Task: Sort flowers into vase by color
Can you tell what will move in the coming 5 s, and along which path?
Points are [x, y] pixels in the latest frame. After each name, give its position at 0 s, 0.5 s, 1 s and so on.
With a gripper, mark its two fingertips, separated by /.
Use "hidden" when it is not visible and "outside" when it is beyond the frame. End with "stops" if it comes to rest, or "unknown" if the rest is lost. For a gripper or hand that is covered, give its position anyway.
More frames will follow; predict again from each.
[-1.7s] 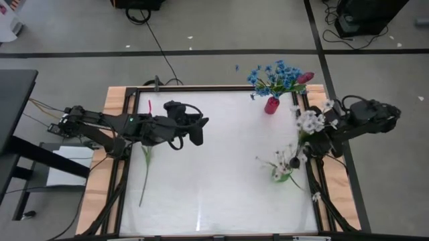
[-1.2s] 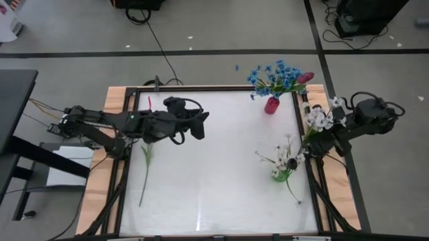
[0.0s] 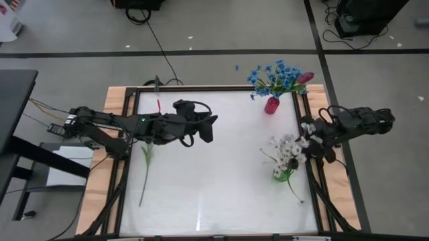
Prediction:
black tulip: [146, 163] [146, 163] [146, 163] [146, 163] [147, 164] [149, 164] [170, 158] [204, 142] [235, 131] [248, 138] [253, 140]
robot's left gripper: [211, 112]/[217, 116] [210, 114]/[215, 117] [184, 126]/[190, 129] [157, 144]/[163, 146] [148, 153]/[154, 155] [150, 154]/[152, 155] [176, 149]/[176, 149] [221, 124]/[221, 124] [239, 124]/[239, 124] [255, 136]/[255, 136] [256, 137]/[256, 138]
robot's right gripper: [297, 153]/[293, 145] [315, 140]/[309, 133] [342, 125]/[330, 118] [330, 110]/[321, 103] [313, 114]/[307, 108] [305, 118]/[300, 112] [304, 118]/[298, 112] [287, 123]/[282, 114] [265, 133]/[262, 123] [256, 130]/[255, 121] [253, 130]/[253, 129]

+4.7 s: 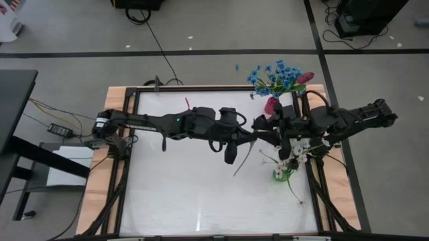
black tulip: [253, 141] [253, 139] [267, 120] [283, 112] [300, 103] [312, 121] [310, 126] [310, 133] [314, 139] [324, 143] [333, 146]
robot's left gripper: [256, 137]/[256, 137] [253, 133]/[254, 137] [231, 123]/[234, 131] [201, 117]/[205, 125] [176, 125]/[180, 131] [173, 120]/[176, 127] [167, 111]/[169, 117] stops
robot's right gripper: [253, 133]/[252, 126] [253, 128]/[253, 128] [270, 109]/[270, 108] [284, 105]/[284, 104] [299, 94]/[300, 93] [308, 110]/[308, 109] [307, 117]/[307, 116] [308, 125]/[308, 124] [315, 128]/[315, 128] [340, 146]/[339, 145] [350, 146]/[349, 145]

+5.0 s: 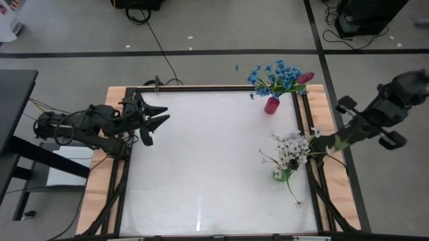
black tulip: [333, 146] [325, 150] [316, 155] [310, 158] [309, 160] stops
robot's right gripper: [350, 146]/[349, 145] [323, 152]/[323, 152] [311, 158]/[311, 157] [312, 167]/[306, 162] [330, 170]/[315, 161] [338, 167]/[322, 157] [327, 125]/[318, 113] [317, 92]/[317, 91] [312, 92]/[312, 91] [309, 97]/[309, 97] [312, 108]/[312, 108]

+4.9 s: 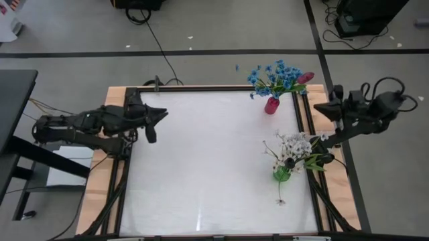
white flower bunch: [297, 149] [297, 149] [297, 149] [297, 149] [297, 149] [297, 149] [296, 149] [295, 150] [290, 151] [288, 151] [286, 155]
robot's left gripper: [168, 110]/[169, 113] [172, 106]/[172, 106] [188, 107]/[188, 107] [185, 104]/[185, 104] [185, 104]/[185, 104] [184, 105]/[184, 105] [178, 111]/[178, 111] [176, 120]/[176, 120] [176, 123]/[176, 123] [176, 125]/[176, 125] [176, 128]/[176, 128]
robot's right gripper: [314, 106]/[314, 106] [302, 115]/[302, 114] [301, 117]/[301, 117] [305, 124]/[305, 124] [312, 113]/[311, 113] [311, 121]/[311, 121] [296, 124]/[296, 124] [285, 125]/[285, 125] [276, 129]/[276, 129] [275, 130]/[275, 130] [270, 135]/[270, 134]

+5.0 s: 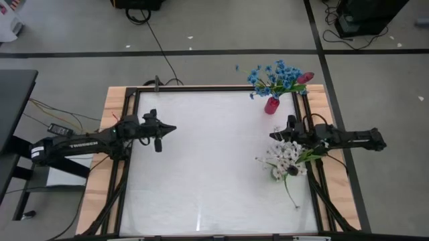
robot's left gripper: [176, 128]/[176, 128] [176, 131]/[176, 131] [176, 132]/[176, 132] [176, 132]/[176, 132] [174, 137]/[174, 137] [170, 142]/[170, 142] stops

